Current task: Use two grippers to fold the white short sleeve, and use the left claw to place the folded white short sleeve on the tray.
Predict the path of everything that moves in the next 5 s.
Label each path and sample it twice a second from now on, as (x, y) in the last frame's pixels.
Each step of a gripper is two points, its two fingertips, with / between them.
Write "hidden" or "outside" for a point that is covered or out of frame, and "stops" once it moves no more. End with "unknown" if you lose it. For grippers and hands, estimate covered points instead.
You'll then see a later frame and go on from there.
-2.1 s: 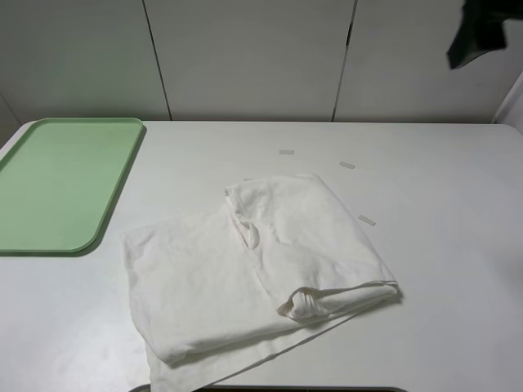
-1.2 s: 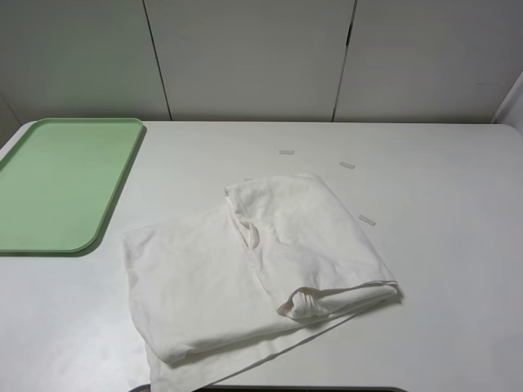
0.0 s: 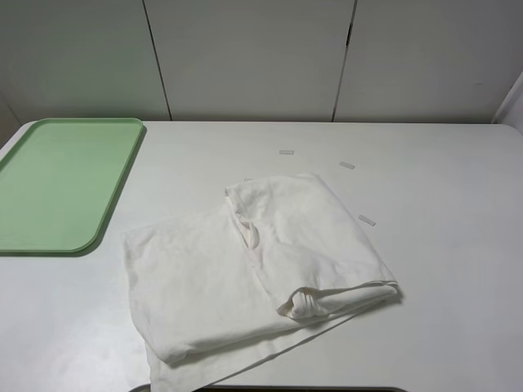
left gripper: outside outside outside outside outside outside outside outside outside (55, 222)/(15, 247) (127, 250)/(82, 275)

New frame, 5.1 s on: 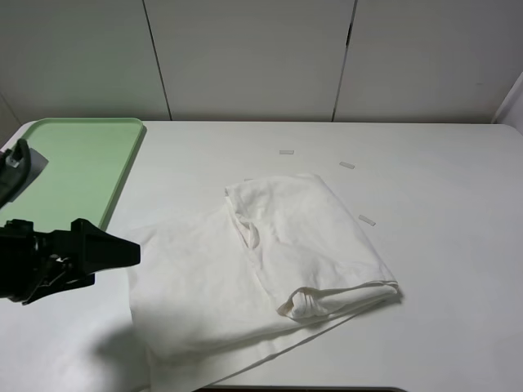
left gripper: (139, 254)/(93, 279) (146, 280)/(99, 304) (150, 301)/(104, 323) (166, 282)/(123, 304) (181, 264)/(143, 285) (183, 263)/(145, 281) (164, 279)/(123, 296) (149, 283)/(101, 299) (111, 300)/(49, 317) (128, 290)/(75, 305) (146, 280)/(102, 294)

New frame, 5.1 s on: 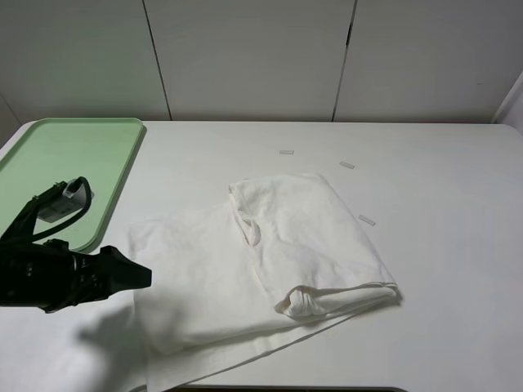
white short-sleeve shirt: (251, 271) (251, 271) (253, 268) (254, 261) (252, 254) (248, 247) (271, 246) (296, 242) (313, 242) stops
left gripper: (150, 278)/(108, 292) (168, 285)/(131, 302) (179, 268)/(151, 281) (159, 257)/(155, 258) (156, 233)/(153, 236) (161, 198)/(158, 201) (233, 179)/(230, 182) (306, 195)/(303, 198) (357, 208)/(354, 211) (427, 237)/(363, 228) (383, 245)/(312, 234)

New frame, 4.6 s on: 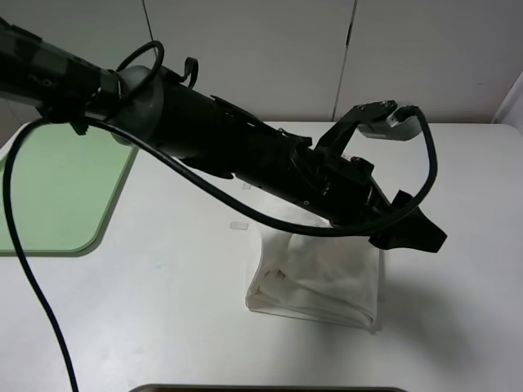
left gripper: (442, 243)/(362, 232) (368, 246)/(300, 235) (293, 248)/(237, 238) (325, 254)/(277, 249) (390, 261)/(349, 263) (391, 257)/(354, 261) (373, 257)/(339, 262) (373, 294)/(343, 299) (397, 293)/(364, 298) (372, 248)/(331, 251) (295, 248)/(244, 246)

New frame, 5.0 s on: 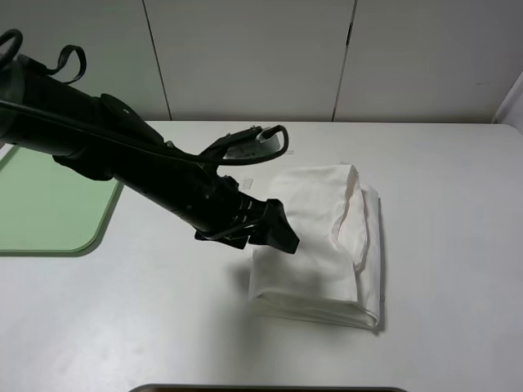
white short-sleeve shirt: (316, 247) (316, 247) (317, 246) (314, 244) (236, 227) (139, 207) (87, 179) (63, 172) (55, 178) (51, 183) (51, 183)
left gripper: (296, 247)/(245, 244) (282, 261)/(235, 261) (284, 250)/(269, 251) (280, 241)/(275, 242) (211, 219)/(207, 221) (127, 194)/(122, 197) (83, 173)/(78, 175) (61, 165)/(56, 167) (53, 165)/(54, 158) (54, 166)/(61, 149) (71, 163)/(77, 146)

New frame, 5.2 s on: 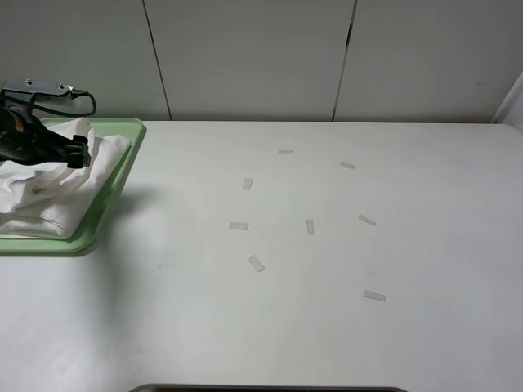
left gripper: (82, 165)/(86, 148) (105, 181)/(105, 166) (113, 184)/(114, 169) (130, 174)/(131, 159) (143, 154)/(144, 138) (73, 68)/(75, 55) outside outside outside outside outside

